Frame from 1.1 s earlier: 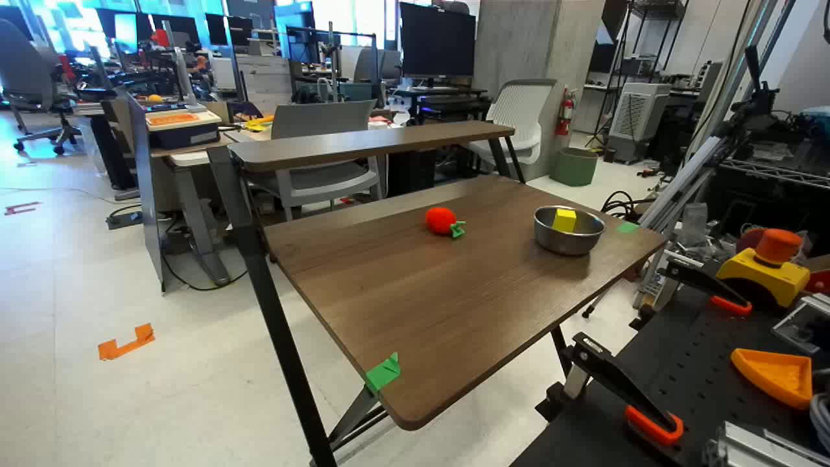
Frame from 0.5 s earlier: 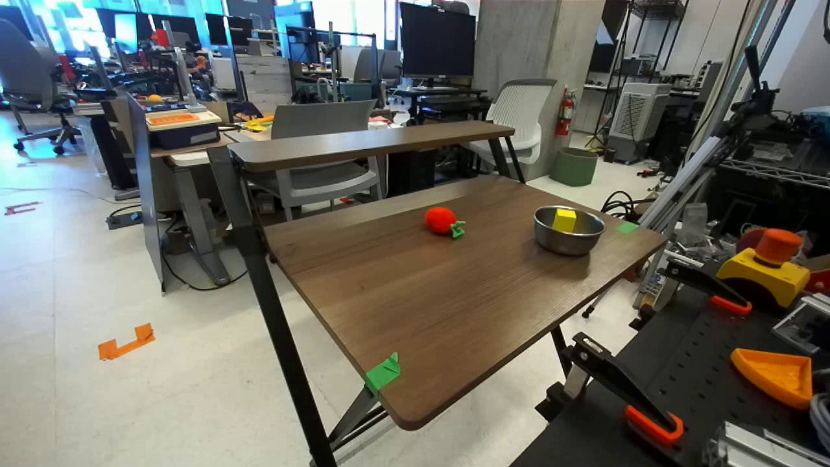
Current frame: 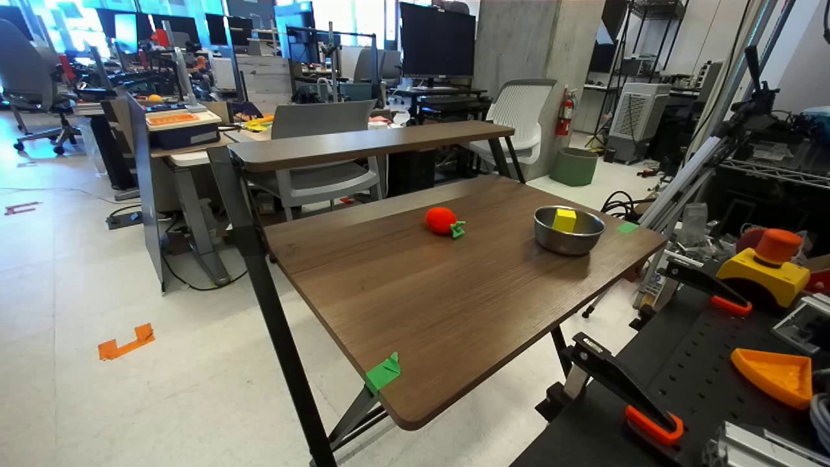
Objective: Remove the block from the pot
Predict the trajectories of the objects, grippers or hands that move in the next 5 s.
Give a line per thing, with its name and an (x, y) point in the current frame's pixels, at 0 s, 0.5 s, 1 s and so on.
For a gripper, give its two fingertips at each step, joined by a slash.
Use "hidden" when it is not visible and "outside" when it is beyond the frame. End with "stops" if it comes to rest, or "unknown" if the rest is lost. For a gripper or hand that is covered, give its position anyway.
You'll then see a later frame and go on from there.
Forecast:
yellow block: (563, 224) (563, 224) (563, 224) (563, 224) (563, 224) (563, 224) (563, 224) (563, 224) (562, 224) (555, 209) (532, 168)
gripper: outside outside (732, 27)/(694, 19) (670, 98)/(624, 95) (633, 140)/(583, 138) (619, 176)/(568, 176) (606, 196)/(556, 197) (593, 208)/(544, 210) (578, 216)/(550, 217) (568, 203)/(550, 203) (547, 151)/(528, 150)

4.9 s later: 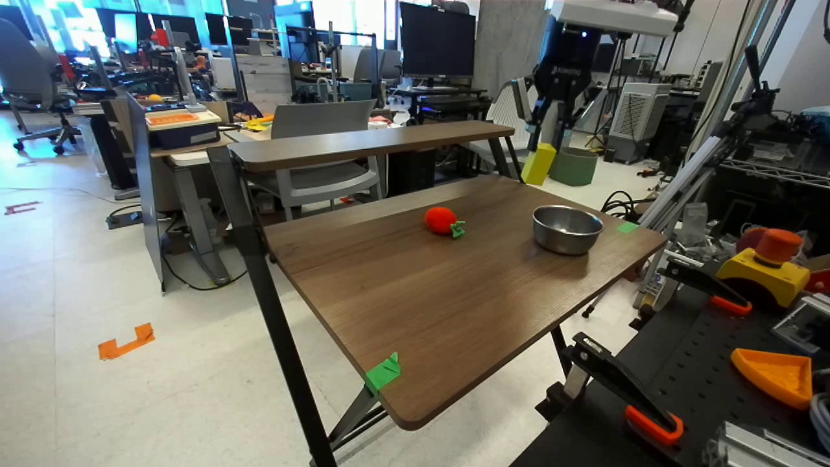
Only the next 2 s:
yellow block: (538, 165) (505, 204) (506, 248) (514, 257) (516, 258)
gripper: (553, 153)/(534, 151) (513, 191)/(493, 192) (516, 241)/(499, 247) (531, 235)/(508, 247) (563, 182)/(522, 201)

